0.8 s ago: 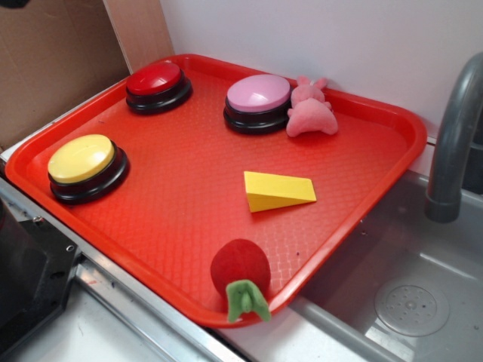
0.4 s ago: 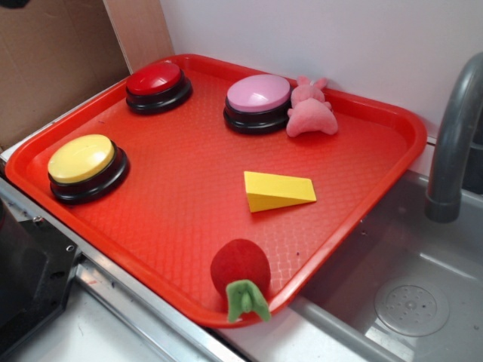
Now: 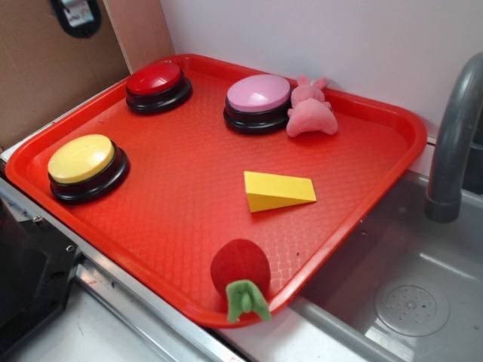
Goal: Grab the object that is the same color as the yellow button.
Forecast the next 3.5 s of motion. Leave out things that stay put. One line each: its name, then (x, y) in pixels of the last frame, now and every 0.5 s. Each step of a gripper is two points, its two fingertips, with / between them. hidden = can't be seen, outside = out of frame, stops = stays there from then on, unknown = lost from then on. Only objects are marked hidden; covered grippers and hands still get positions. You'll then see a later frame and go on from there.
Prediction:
yellow wedge block: (277, 191) (277, 191) (277, 191) (278, 190) (277, 188) (276, 170) (214, 87) (152, 10)
robot's right gripper: (79, 4)/(95, 26) (223, 44)/(206, 84) (271, 128)/(259, 168) (285, 180)/(282, 222) (286, 187)/(285, 221) (283, 175)/(282, 203) (231, 57)/(239, 76) (136, 11)/(153, 26)

